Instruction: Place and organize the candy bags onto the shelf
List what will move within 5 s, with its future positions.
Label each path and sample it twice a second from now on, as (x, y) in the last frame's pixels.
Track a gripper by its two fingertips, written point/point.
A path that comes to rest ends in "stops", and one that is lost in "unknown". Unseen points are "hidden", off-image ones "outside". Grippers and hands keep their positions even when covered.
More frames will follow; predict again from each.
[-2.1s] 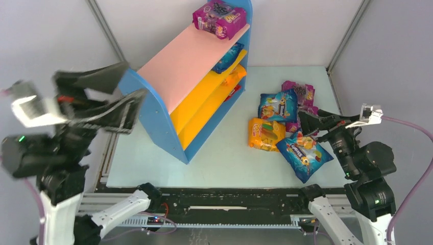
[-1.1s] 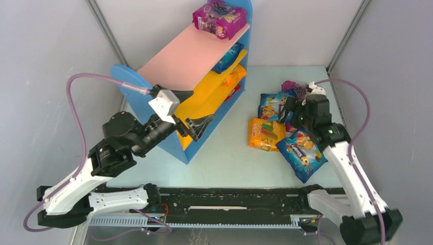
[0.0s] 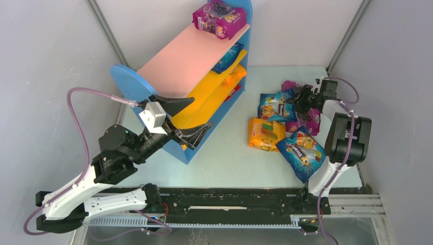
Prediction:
blue candy bag: (278, 106) (277, 106) (271, 108) (268, 109) (268, 109) (268, 108) (264, 101) (247, 98) (221, 98) (206, 93) (203, 89)
robot's left gripper: (197, 99)/(215, 121) (196, 98)/(214, 120) (196, 98)/(215, 120) (196, 98)/(215, 120) (196, 98)/(215, 120) (194, 98)/(213, 120) (193, 99)/(212, 120) (188, 99)/(206, 121) (184, 99)/(202, 121) (183, 99)/(200, 121) (176, 98)/(194, 121)
robot's right gripper: (285, 100)/(290, 106) (285, 100)/(290, 107) (269, 104)/(276, 111) (270, 103)/(277, 113) (272, 108)/(273, 110) (273, 102)/(274, 105) (271, 93)/(271, 96) (248, 90)/(248, 93) (221, 89)/(220, 92) (209, 81)/(208, 84) (203, 79)/(202, 82)

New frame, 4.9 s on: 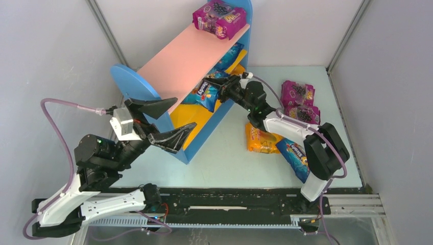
robot's left gripper: (179, 98)/(197, 121) (167, 97)/(185, 120) (170, 96)/(187, 118) (173, 94)/(191, 116) (172, 93)/(189, 114) (175, 92)/(192, 113) (178, 92)/(195, 113) (181, 94)/(196, 115) (187, 94)/(202, 115) (173, 85)/(186, 96) (165, 79)/(175, 89)
robot's right gripper: (204, 80)/(204, 83) (194, 74)/(194, 77) (195, 73)/(197, 75) (193, 75)/(196, 76) (194, 77)/(197, 77) (208, 68)/(211, 68) (199, 70)/(202, 71) (199, 72)/(209, 75) (223, 88)/(237, 90) (263, 108)/(277, 112) (277, 113)/(292, 120)

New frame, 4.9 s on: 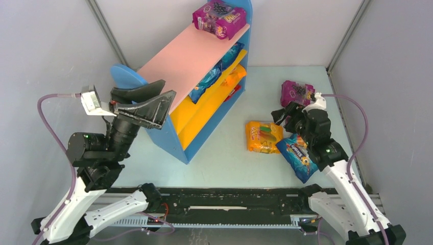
blue candy bag: (304, 156) (304, 156) (304, 156) (302, 155) (290, 149) (281, 146) (281, 146) (281, 146) (279, 147) (266, 151) (265, 152)
orange candy bag: (265, 137) (265, 137) (265, 137) (265, 137) (256, 132) (250, 128) (248, 127) (248, 127) (247, 127) (244, 125) (244, 125)
robot's left gripper: (165, 79)/(175, 89) (158, 78)/(167, 88) (152, 84)/(161, 94) (176, 85)/(187, 96) (187, 92)/(201, 106) (186, 92)/(200, 106) stops
robot's right gripper: (273, 112)/(288, 118) (305, 126)/(319, 139) (327, 139)/(332, 157) (318, 146)/(321, 165) (300, 148)/(308, 164) (246, 151)/(257, 161) (276, 128)/(290, 138) (302, 135)/(307, 150) (294, 134)/(297, 147) (277, 138)/(280, 149) (275, 140)/(281, 151)

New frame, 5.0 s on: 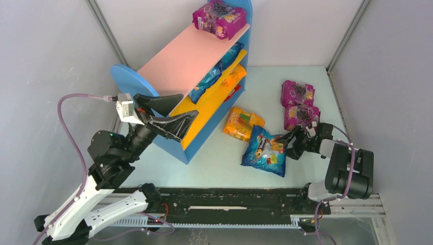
blue candy bag: (265, 152) (264, 152) (268, 149) (267, 142) (270, 121) (267, 120) (265, 121) (263, 121) (262, 119) (265, 121) (262, 116)
robot's right gripper: (275, 140)/(281, 152) (274, 146)/(277, 150) (277, 141)/(280, 145) (279, 135)/(279, 140) (285, 115)/(283, 120) (282, 113)/(280, 118) (272, 123)/(276, 136) (266, 118)/(268, 130) (266, 121)/(267, 124) (272, 120)/(271, 122) (271, 116)/(272, 118)

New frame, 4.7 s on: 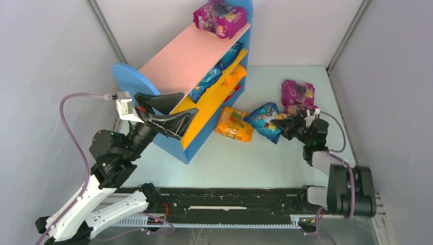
blue candy bag: (267, 122) (258, 111) (225, 104) (217, 104) (208, 101) (197, 99) (188, 100) (182, 101) (183, 107) (186, 112) (187, 112)
robot's left gripper: (185, 92)/(198, 106) (184, 93)/(197, 106) (179, 93)/(192, 107) (177, 93)/(190, 107) (177, 93)/(190, 107) (169, 92)/(183, 106) (154, 92)/(168, 105) (133, 96)/(148, 110) (132, 98)/(147, 112) (135, 96)/(150, 109) (140, 94)/(155, 106)
robot's right gripper: (271, 120)/(272, 122) (263, 114)/(264, 114) (231, 107)/(232, 107) (221, 108)/(223, 108) (215, 103)/(216, 103) (195, 98)/(196, 99) (185, 96)/(186, 96) (172, 100)/(174, 100) (165, 106)/(174, 107) (180, 117)/(190, 116) (209, 90)/(218, 92)

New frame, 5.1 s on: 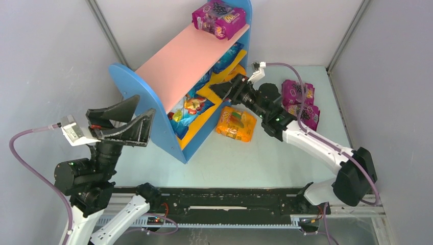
blue candy bag: (187, 112) (187, 112) (187, 112) (192, 113) (194, 117) (202, 140) (217, 156) (223, 163) (223, 163) (222, 162) (223, 158)
robot's left gripper: (140, 94)/(155, 106) (140, 93)/(154, 106) (140, 94)/(155, 106) (141, 94)/(155, 107) (142, 93)/(156, 105) (143, 93)/(157, 105) (148, 90)/(163, 101) (170, 93)/(183, 106) (216, 133)/(231, 155) (229, 156)/(242, 177) (229, 162)/(241, 182)
robot's right gripper: (210, 86)/(219, 89) (200, 76)/(208, 79) (199, 76)/(200, 76) (207, 73)/(207, 73) (212, 69)/(216, 70) (229, 97)/(242, 101) (227, 138)/(240, 141) (241, 155)/(252, 162) (240, 157)/(248, 165) (236, 162)/(240, 167) (235, 156)/(235, 156)

